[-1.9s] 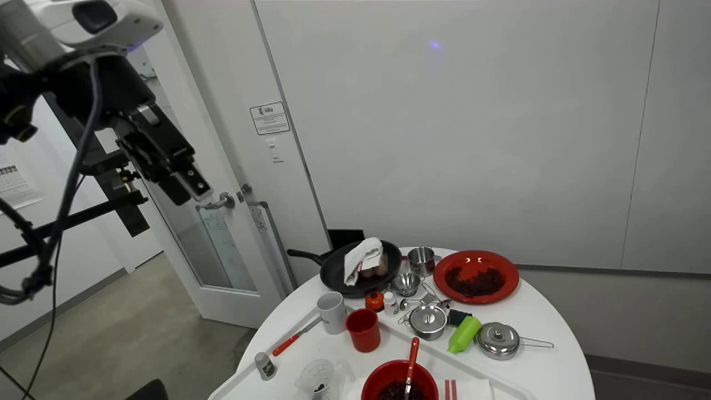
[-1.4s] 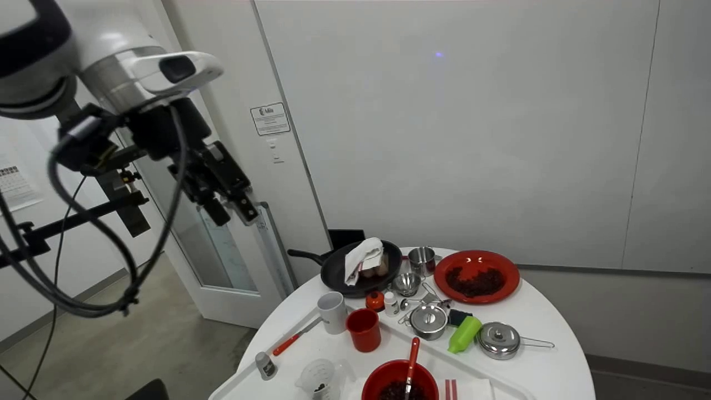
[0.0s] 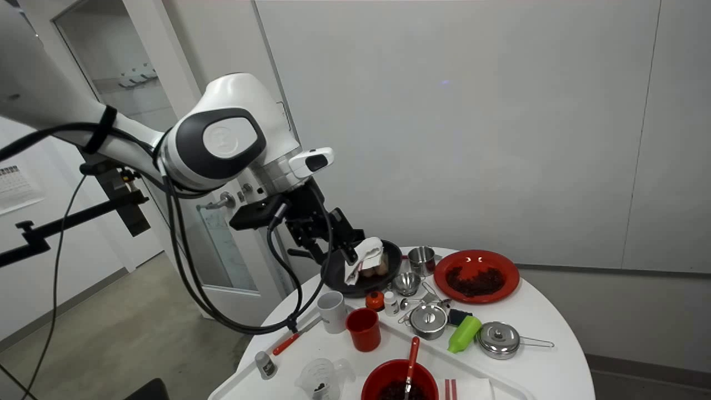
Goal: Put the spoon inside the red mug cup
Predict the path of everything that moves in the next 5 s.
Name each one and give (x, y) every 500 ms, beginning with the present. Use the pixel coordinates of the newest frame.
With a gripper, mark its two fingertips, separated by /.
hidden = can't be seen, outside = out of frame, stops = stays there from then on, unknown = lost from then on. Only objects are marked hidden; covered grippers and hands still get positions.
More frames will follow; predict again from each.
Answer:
red-handled metal spoon: (410, 376) (410, 376) (410, 376) (410, 376) (410, 376) (410, 376) (407, 376) (403, 377) (402, 374) (404, 368) (405, 361)
gripper: (355, 263)/(325, 263) (381, 274)/(356, 270) (408, 306)/(383, 297) (421, 330)/(394, 317) (422, 349)/(395, 335) (419, 353)/(394, 340) (421, 356)/(402, 345) (418, 357)/(413, 354) (417, 349)/(412, 346) (418, 335)/(413, 332) (424, 330)/(419, 327)

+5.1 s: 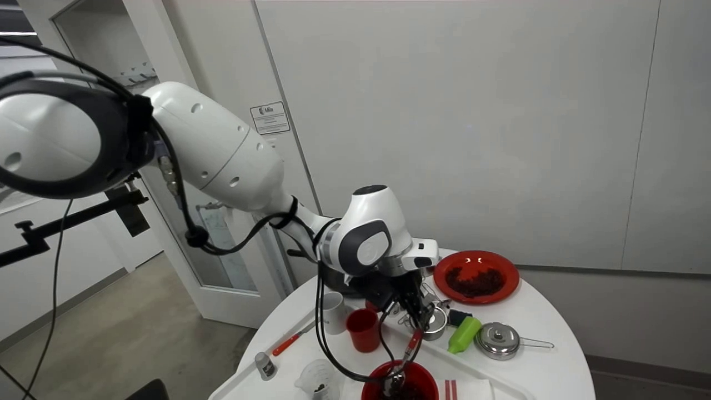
red-handled metal spoon: (405, 360) (397, 352) (388, 343) (389, 336) (390, 329) (381, 313) (367, 291) (365, 284) (372, 288) (368, 296) (367, 303)
gripper: (426, 331)/(421, 327) (419, 320)/(414, 316) (412, 318)/(408, 313) (416, 319)/(411, 314) (419, 308)/(414, 304) (395, 275)/(391, 272) (370, 255)/(365, 254) (374, 251)/(369, 251) (382, 256)/(378, 254) (380, 266)/(376, 264) (383, 281)/(379, 278)

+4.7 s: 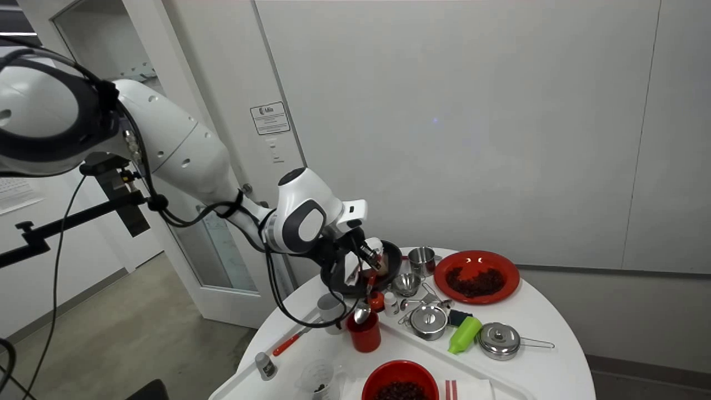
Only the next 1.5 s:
red-handled metal spoon: (367, 299) (368, 306) (369, 313) (370, 319)
gripper: (378, 268)/(375, 266) (386, 288)/(382, 286) (382, 295)/(378, 292) (373, 309)/(360, 302)

